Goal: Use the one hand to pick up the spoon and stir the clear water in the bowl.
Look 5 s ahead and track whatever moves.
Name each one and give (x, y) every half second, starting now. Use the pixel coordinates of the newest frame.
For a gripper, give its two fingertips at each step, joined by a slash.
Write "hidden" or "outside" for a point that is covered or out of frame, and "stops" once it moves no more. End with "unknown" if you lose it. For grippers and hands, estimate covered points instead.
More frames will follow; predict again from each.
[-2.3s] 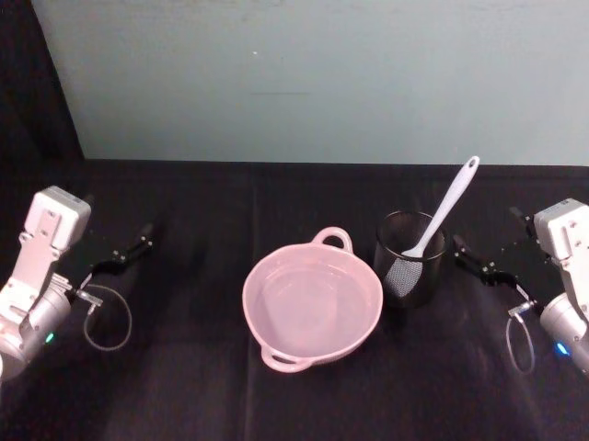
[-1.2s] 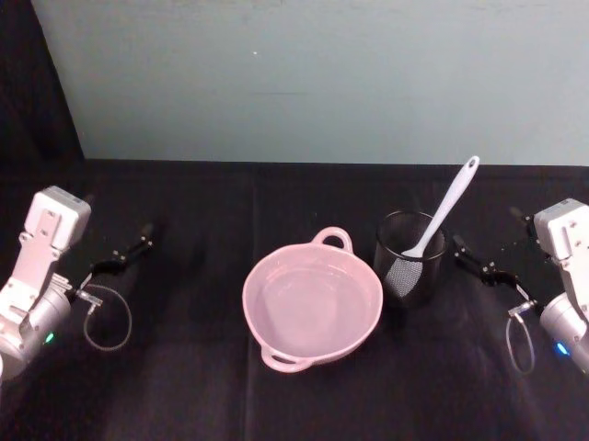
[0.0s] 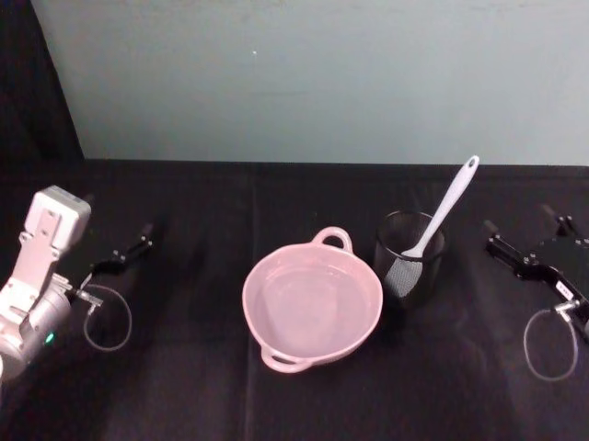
white silicone spatula spoon: (432, 230) (432, 230) (432, 230) (432, 230) (432, 230) (432, 230) (431, 229) (429, 228) (427, 226) (423, 196) (418, 148)
robot's right gripper: (485, 229)/(538, 213) (461, 194)/(498, 194) (438, 174)/(470, 182) (430, 174)/(461, 182) (431, 174)/(461, 182) (431, 173)/(462, 182) (434, 174)/(457, 180) (443, 177)/(452, 179) (446, 178)/(450, 179) (460, 153)/(466, 152) (453, 85)/(459, 83)

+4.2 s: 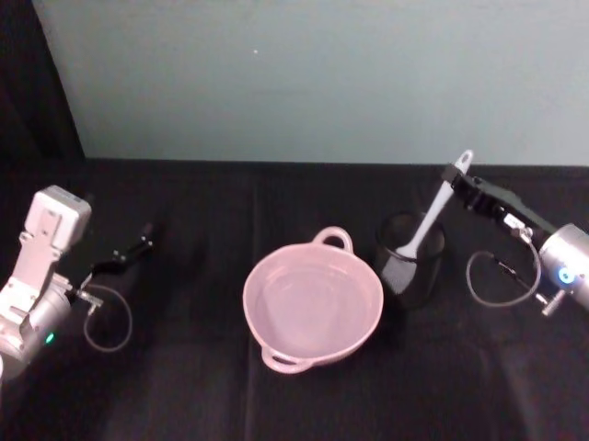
white silicone spatula spoon: (426, 225) (421, 177) (416, 129) (339, 188) (304, 231) (301, 240) (301, 240) (313, 243) (289, 260) (292, 235) (331, 231)
robot's right gripper: (447, 174)/(452, 175) (469, 124)/(475, 123) (415, 74)/(421, 70) (315, 136)/(320, 131) (295, 199)/(299, 192) (293, 205)/(297, 198) (294, 205)/(298, 198) (304, 213)/(308, 206) (279, 230)/(283, 222) (286, 201)/(290, 194) (325, 199)/(330, 192)

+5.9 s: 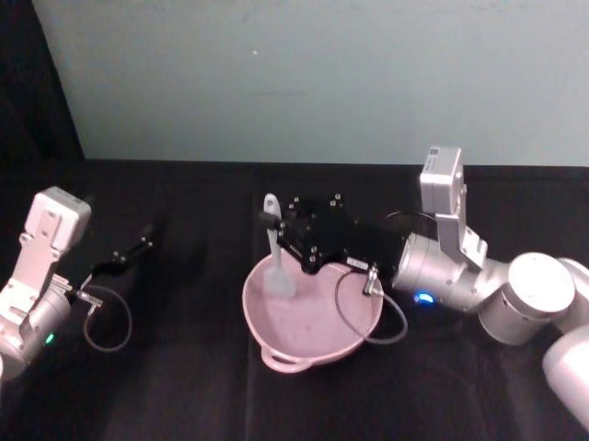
white silicone spatula spoon: (276, 249) (312, 247) (315, 256) (285, 261) (308, 234) (330, 242) (289, 263) (320, 232) (341, 243) (298, 260) (301, 241)
robot's right gripper: (263, 216)/(267, 208) (308, 200)/(313, 193) (311, 229)/(315, 222) (272, 224)/(276, 217) (308, 192)/(313, 186) (334, 211)/(340, 204) (284, 225)/(289, 218) (310, 190)/(316, 184) (346, 203)/(352, 197) (288, 229)/(293, 222) (281, 203)/(286, 197)

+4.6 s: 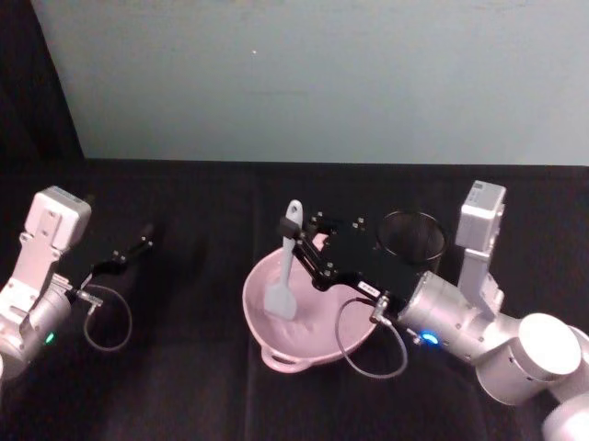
white silicone spatula spoon: (286, 263) (305, 236) (319, 243) (296, 254) (291, 240) (337, 228) (321, 251) (292, 244) (299, 245) (329, 250) (291, 263)
robot's right gripper: (281, 225)/(286, 218) (290, 197)/(295, 191) (324, 204)/(329, 198) (278, 224)/(282, 217) (277, 188)/(282, 181) (331, 186)/(337, 180) (304, 223)/(309, 217) (260, 213)/(264, 207) (300, 183)/(305, 177) (331, 201)/(336, 195) (279, 232)/(284, 226)

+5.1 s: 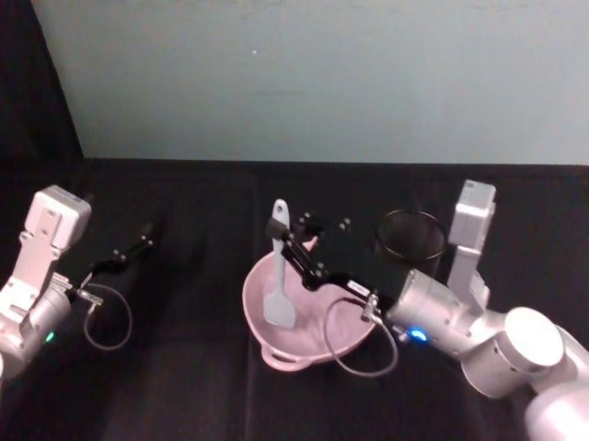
white silicone spatula spoon: (280, 266) (290, 234) (328, 238) (309, 265) (277, 262) (299, 238) (322, 235) (328, 239) (340, 248) (353, 255) (365, 251)
robot's right gripper: (270, 228)/(275, 221) (278, 193)/(283, 187) (323, 192)/(329, 187) (297, 232)/(302, 225) (248, 222)/(253, 215) (283, 194)/(288, 188) (315, 194)/(321, 189) (315, 193)/(320, 188) (326, 213)/(331, 207) (349, 216)/(355, 210) (361, 220)/(366, 214)

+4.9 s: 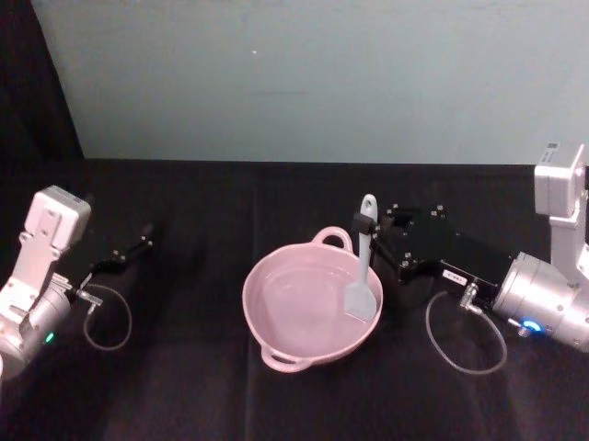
white silicone spatula spoon: (364, 261) (371, 209) (401, 173) (430, 166) (439, 182) (428, 207) (426, 224) (427, 228) (428, 231) (430, 231) (433, 231)
robot's right gripper: (358, 222)/(363, 215) (372, 167)/(378, 161) (416, 120)/(422, 115) (451, 114)/(456, 111) (458, 133)/(463, 131) (447, 157)/(452, 156) (445, 174)/(450, 173) (445, 178)/(449, 177) (442, 178)/(450, 177) (433, 178)/(456, 174) (431, 184)/(464, 177)

